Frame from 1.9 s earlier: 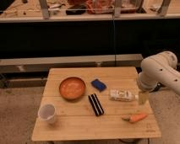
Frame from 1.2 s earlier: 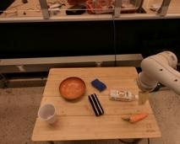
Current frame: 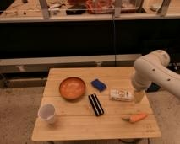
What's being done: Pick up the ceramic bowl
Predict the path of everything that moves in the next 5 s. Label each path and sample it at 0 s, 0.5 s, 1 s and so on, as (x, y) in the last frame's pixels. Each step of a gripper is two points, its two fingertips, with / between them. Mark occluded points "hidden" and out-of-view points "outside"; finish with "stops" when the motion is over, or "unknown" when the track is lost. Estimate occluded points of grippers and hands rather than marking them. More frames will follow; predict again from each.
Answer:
robot's right gripper: (135, 103)/(130, 83) (129, 100)/(121, 80) (120, 98)/(111, 79) (115, 94)/(103, 77) (111, 92)/(97, 76) (107, 89)/(92, 75) (104, 89)/(88, 76) (101, 89)/(84, 77) (100, 88)/(82, 78) (97, 90)/(80, 80) (95, 90)/(78, 81)

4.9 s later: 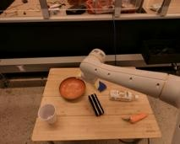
robot's right gripper: (95, 90)/(78, 81) (94, 90)/(77, 82) (93, 91)/(76, 84) (93, 92)/(76, 87) (92, 94)/(76, 89) (92, 95)/(75, 89) stops

